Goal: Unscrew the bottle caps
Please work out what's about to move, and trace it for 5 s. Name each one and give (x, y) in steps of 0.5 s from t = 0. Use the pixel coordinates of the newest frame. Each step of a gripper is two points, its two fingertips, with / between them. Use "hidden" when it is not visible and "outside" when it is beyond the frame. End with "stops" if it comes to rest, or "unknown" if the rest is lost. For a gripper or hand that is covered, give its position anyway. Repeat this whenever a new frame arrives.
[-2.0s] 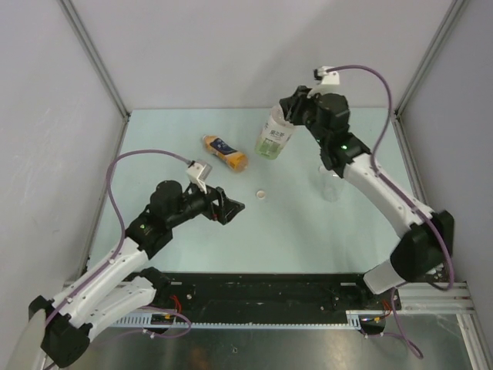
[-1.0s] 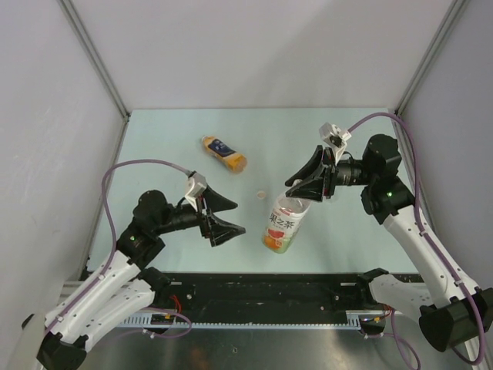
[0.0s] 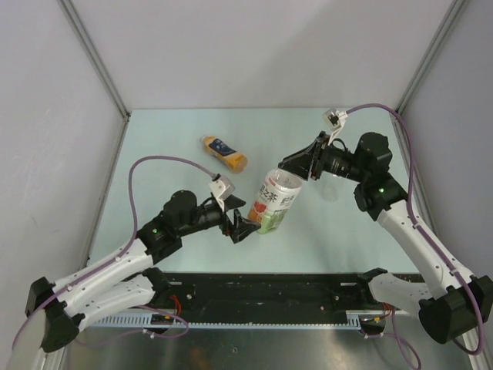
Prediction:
clear bottle with white and green label: (275, 200) (274, 199) (273, 198) (270, 196) (265, 194) (261, 191) (257, 188) stops
white bottle cap: (286, 164) (283, 164) (282, 165) (280, 164) (278, 162) stops
robot's left gripper: (246, 203)/(261, 224) (259, 205)/(272, 228) (262, 207)/(276, 227) (263, 207)/(275, 225) (257, 205)/(270, 223) (246, 204)/(262, 219) (236, 198)/(256, 210) (234, 196)/(254, 208) (236, 200)/(256, 212) (235, 203)/(255, 215) (233, 199)/(252, 210)
robot's right gripper: (279, 164)/(282, 160) (276, 165)/(279, 162) (274, 166)/(278, 163) (275, 167)/(278, 162) (284, 157)/(299, 145) (274, 147)/(298, 144) (270, 147)/(287, 147) (268, 152)/(281, 152) (269, 155)/(276, 155) (262, 156)/(276, 159) (266, 152)/(276, 156)

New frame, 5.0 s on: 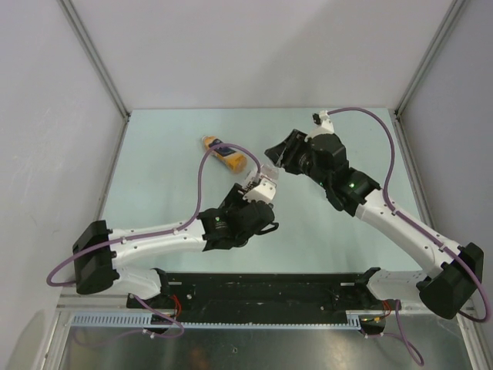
clear bottle with white and green label: (257, 187) (255, 184) (251, 182) (251, 183) (253, 183) (257, 180) (262, 187) (266, 207) (269, 219) (268, 218) (264, 207)
white bottle cap: (274, 160) (273, 158) (271, 156) (270, 156) (271, 155) (275, 151) (278, 151) (283, 167) (288, 182) (287, 182) (282, 177)
robot's left gripper: (232, 198)/(252, 210) (228, 195)/(249, 205) (226, 194)/(246, 204) (226, 196)/(246, 207) (227, 196)/(248, 208) (235, 191)/(255, 207) (249, 201)/(266, 219) (259, 219)/(267, 243) (263, 228)/(267, 253) (262, 224)/(267, 249) (251, 215)/(261, 238)
robot's right gripper: (266, 152)/(276, 155) (262, 147)/(273, 151) (268, 149)/(272, 151) (268, 152)/(273, 154) (268, 151)/(272, 152) (274, 144)/(277, 144) (274, 146)/(276, 144) (280, 166)/(278, 160) (285, 182)/(282, 174) (285, 184)/(278, 161) (287, 163)/(285, 141)

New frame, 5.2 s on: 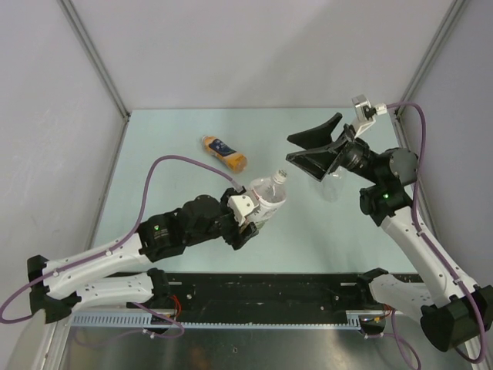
clear bottle with white and green label: (262, 203) (255, 193) (251, 187) (250, 182) (250, 182) (250, 181) (251, 181) (254, 186) (257, 205) (258, 217) (261, 218)
white bottle cap: (280, 176) (273, 169) (271, 165) (270, 160) (271, 160) (272, 160) (272, 159) (272, 159) (274, 173) (276, 183) (279, 186)
robot's left gripper: (245, 209)/(258, 231) (231, 200)/(248, 218) (225, 199)/(242, 213) (226, 195)/(244, 209) (225, 195)/(242, 209) (224, 194)/(242, 208) (225, 195)/(243, 209) (230, 198)/(248, 215) (242, 216)/(253, 238) (245, 228)/(251, 252) (249, 223)/(256, 246)
robot's right gripper: (288, 154)/(289, 136) (284, 138)/(291, 136) (270, 144)/(284, 150) (260, 153)/(274, 157) (263, 154)/(276, 158) (271, 153)/(276, 155) (271, 154)/(276, 155) (267, 151)/(271, 150) (271, 168)/(272, 162) (273, 183)/(272, 175) (276, 177)/(276, 158)

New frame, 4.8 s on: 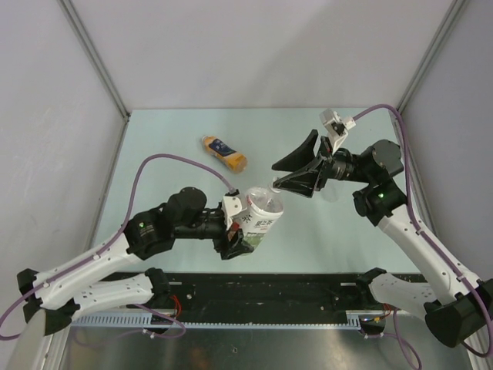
clear bottle with white and green label: (259, 218) (264, 219) (262, 197) (251, 176) (241, 174) (243, 173) (247, 175) (255, 182) (263, 207) (269, 221) (269, 221)
white bottle cap: (277, 184) (285, 190) (281, 171) (268, 152) (264, 150) (264, 150) (266, 151) (273, 155) (283, 172) (291, 186) (293, 187)
robot's left gripper: (247, 226)/(254, 249) (252, 224)/(257, 248) (240, 206)/(253, 226) (222, 191)/(241, 205) (218, 185)/(237, 198) (218, 186)/(237, 199) (221, 189)/(240, 202) (233, 196)/(250, 213) (254, 218)/(262, 241) (263, 233)/(263, 258) (264, 231)/(264, 256)
robot's right gripper: (274, 181)/(273, 165) (286, 154)/(295, 137) (291, 137)/(305, 132) (275, 138)/(294, 143) (262, 144)/(274, 149) (264, 146)/(267, 148) (262, 147)/(267, 148) (270, 153)/(273, 151) (281, 175)/(280, 168) (291, 190)/(287, 182) (294, 190)/(289, 179)

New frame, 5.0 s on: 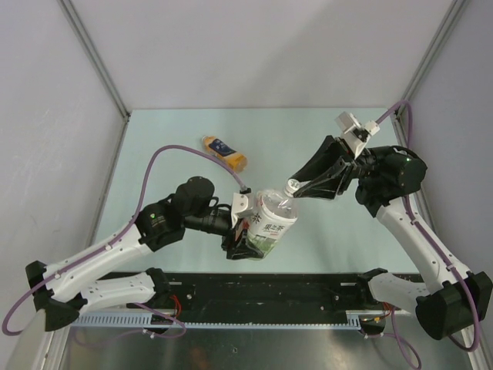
clear bottle with white and green label: (269, 221) (268, 216) (261, 201) (247, 178) (240, 172) (240, 172) (241, 174) (255, 195) (264, 222) (256, 206) (239, 190)
white bottle cap: (293, 187) (290, 186) (279, 170) (263, 151) (256, 146) (255, 146) (255, 144) (268, 138) (277, 147) (274, 149) (269, 183)
robot's left gripper: (264, 231)/(264, 256) (260, 222)/(263, 247) (248, 208)/(258, 231) (229, 192)/(247, 208) (220, 189)/(240, 202) (219, 190)/(239, 203) (220, 190)/(240, 204) (239, 204)/(252, 224) (255, 229)/(258, 254) (246, 210)/(255, 234) (227, 196)/(242, 217)
robot's right gripper: (294, 190)/(289, 179) (293, 176)/(287, 151) (292, 162)/(293, 140) (264, 137)/(277, 130) (250, 138)/(269, 139) (250, 141)/(256, 141) (251, 141)/(257, 140) (262, 139)/(266, 135) (272, 149)/(273, 143) (269, 151)/(272, 147) (264, 185)/(270, 183)

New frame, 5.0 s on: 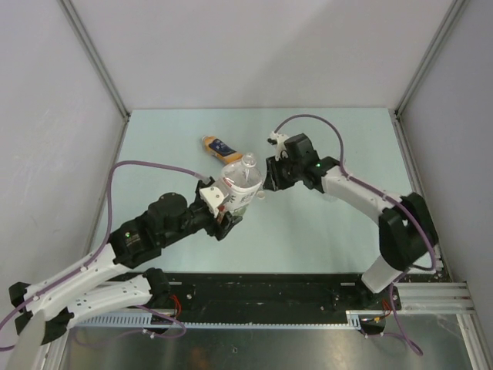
clear bottle with white and green label: (238, 189) (237, 190) (238, 189) (240, 189) (246, 193) (250, 195) (251, 195) (253, 196) (255, 198) (270, 193) (291, 186)
robot's left gripper: (226, 196)/(242, 216) (225, 197)/(240, 216) (225, 196)/(241, 216) (226, 197)/(242, 216) (231, 201)/(246, 221) (238, 203)/(251, 224) (239, 204)/(253, 224) (238, 201)/(255, 226) (236, 194)/(254, 219) (232, 191)/(251, 216) (233, 190)/(252, 215)
robot's right gripper: (265, 187)/(271, 184) (269, 199)/(280, 196) (266, 193)/(286, 185) (274, 168)/(295, 157) (276, 176)/(284, 151) (263, 175)/(267, 153) (257, 167)/(259, 161) (257, 166)/(259, 160) (259, 168)/(261, 162) (268, 164)/(273, 159) (293, 161)/(300, 158)

